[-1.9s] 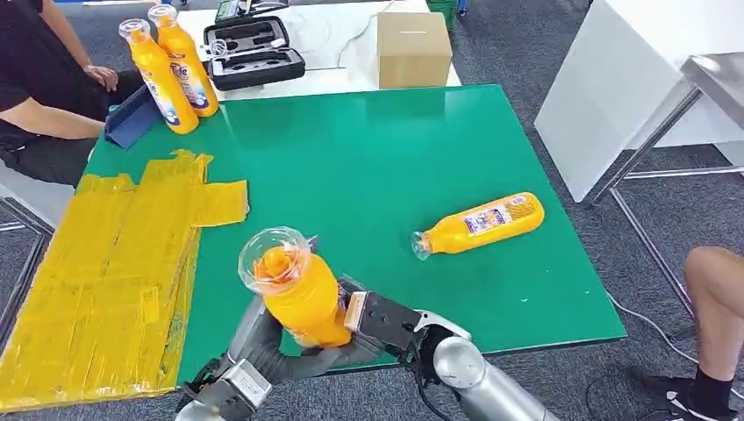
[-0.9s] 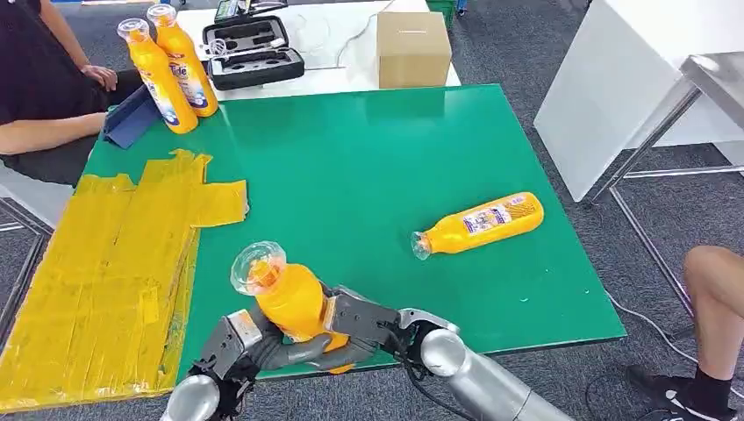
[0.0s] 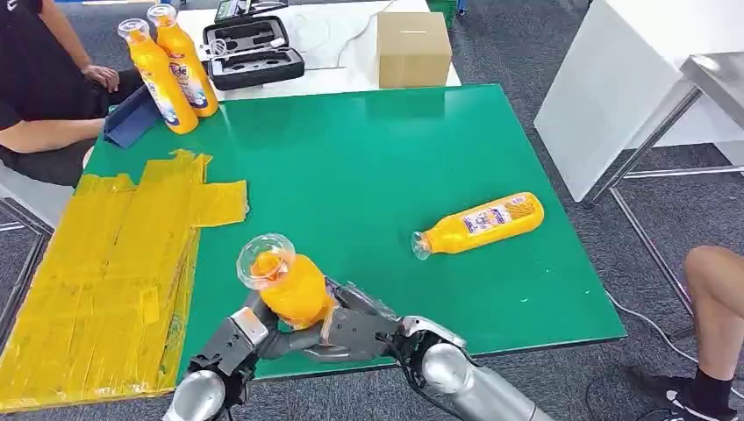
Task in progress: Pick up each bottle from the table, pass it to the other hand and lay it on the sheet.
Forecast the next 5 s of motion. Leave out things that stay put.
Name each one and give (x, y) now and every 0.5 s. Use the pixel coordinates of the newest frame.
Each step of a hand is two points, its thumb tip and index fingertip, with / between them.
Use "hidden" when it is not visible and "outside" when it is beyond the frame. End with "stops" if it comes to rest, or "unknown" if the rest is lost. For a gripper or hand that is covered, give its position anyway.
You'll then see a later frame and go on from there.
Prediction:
orange bottle with clear cap: (292, 292) (213, 241) (186, 235) (178, 239) (189, 254) (192, 254) (193, 251) (193, 249) (150, 227) (107, 206) (92, 200)
left robot hand: (321, 329)/(312, 276) (250, 261)/(209, 227) (203, 258)/(193, 212) (195, 260)/(188, 215) (194, 272)/(197, 227) (190, 246)/(189, 200) (186, 211)/(176, 163) (173, 185)/(165, 134) (166, 189)/(160, 130) (158, 192)/(154, 125) (154, 188)/(152, 124)
right robot hand: (307, 351)/(320, 279) (362, 348)/(338, 288) (415, 299)/(401, 236) (438, 271)/(451, 197) (465, 258)/(480, 177) (496, 262)/(504, 184) (529, 269)/(528, 197) (550, 276)/(544, 208) (529, 266)/(521, 202) (509, 256)/(498, 197) (514, 257)/(495, 202)
human hand on the left: outside outside outside outside outside outside outside (67, 131)/(94, 137) (64, 155)/(71, 169) (61, 178)/(49, 201) (108, 180)/(95, 214)

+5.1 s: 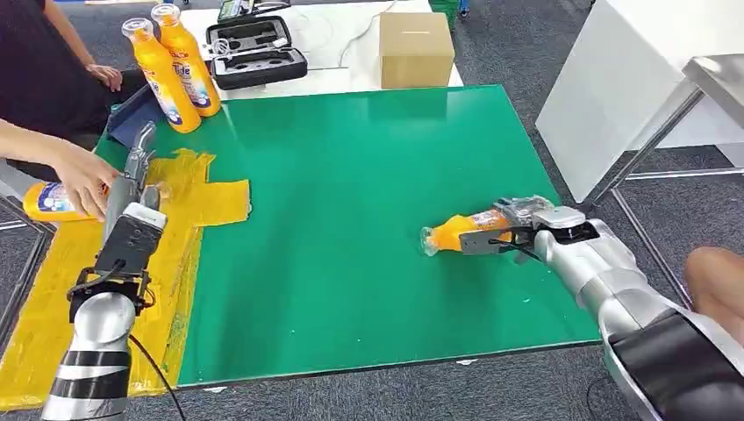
orange bottle with clear cap: (91, 200) (110, 128) (138, 95) stops
orange bottle with clear cap: (487, 227) (496, 247) (493, 244) (484, 242) (393, 164) (366, 162) (340, 177) (314, 190) (294, 209) (258, 236) (258, 238)
left robot hand: (153, 187)/(151, 123) (156, 180)/(156, 122) (154, 185)/(155, 129) (149, 193)/(150, 138) (177, 245)/(229, 201) (203, 251)/(259, 197) (242, 253)/(258, 172) (289, 264)/(265, 166) (308, 264)/(258, 186) (295, 274)/(274, 165) (293, 275)/(278, 181)
right robot hand: (516, 258)/(495, 204) (528, 273)/(508, 221) (522, 266)/(509, 218) (510, 263)/(499, 216) (400, 205)/(416, 151) (370, 208)/(389, 152) (341, 226)/(363, 172) (318, 240)/(339, 186) (301, 258)/(319, 199) (280, 293)/(291, 226) (276, 294)/(291, 227)
human hand on the left: (120, 179)/(108, 216) (109, 101)/(124, 121) (134, 76)/(150, 93) (131, 86)/(148, 99) (79, 45)/(93, 56) outside outside outside outside outside outside

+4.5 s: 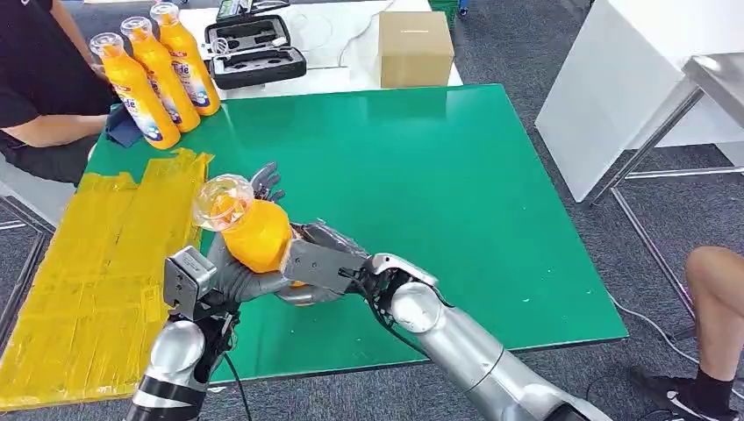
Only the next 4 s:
orange bottle with clear cap: (258, 236) (258, 238) (257, 239) (257, 240) (207, 222) (144, 227) (170, 269) (185, 283) (177, 266)
left robot hand: (295, 274)/(274, 165) (293, 275)/(278, 181) (291, 275)/(281, 197) (291, 276)/(282, 204) (241, 248)/(192, 197) (188, 245)/(165, 190) (201, 286)/(208, 236) (207, 301)/(220, 252) (209, 295)/(198, 234)
right robot hand: (280, 293)/(291, 226) (276, 294)/(291, 227) (271, 295)/(291, 229) (270, 295)/(291, 228) (303, 299)/(311, 208) (361, 280)/(354, 194) (387, 266)/(366, 190) (385, 265)/(365, 190) (380, 272)/(360, 195)

